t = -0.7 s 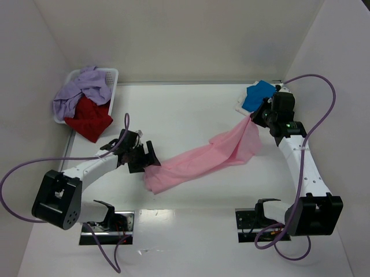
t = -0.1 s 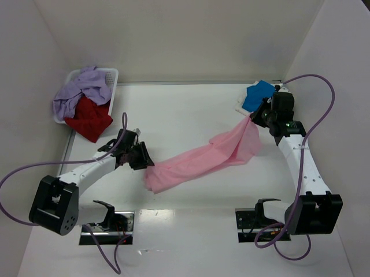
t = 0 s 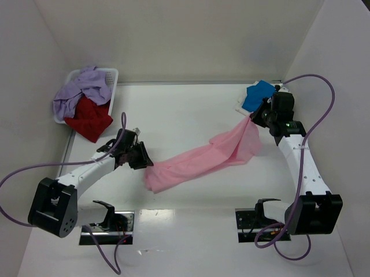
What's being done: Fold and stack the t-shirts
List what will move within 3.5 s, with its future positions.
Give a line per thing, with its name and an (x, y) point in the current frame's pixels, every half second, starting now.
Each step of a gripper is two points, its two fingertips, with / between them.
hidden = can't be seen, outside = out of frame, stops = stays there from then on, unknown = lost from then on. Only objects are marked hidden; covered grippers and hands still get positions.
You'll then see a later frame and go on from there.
pink t-shirt: (207, 157) (199, 149) (191, 144) (183, 143) (175, 142) (172, 142) stops
robot's left gripper: (148, 166)/(152, 164) (148, 151)/(148, 151) (125, 86)/(125, 86) (127, 95)/(127, 95) (132, 104)/(132, 104) (134, 112)/(134, 112) stops
robot's right gripper: (252, 116)/(252, 116) (252, 115)/(252, 115) (267, 72)/(267, 72) (238, 125)/(251, 131) (218, 136)/(234, 141) (202, 142)/(217, 146) (190, 131)/(203, 132) (193, 137)/(197, 137)

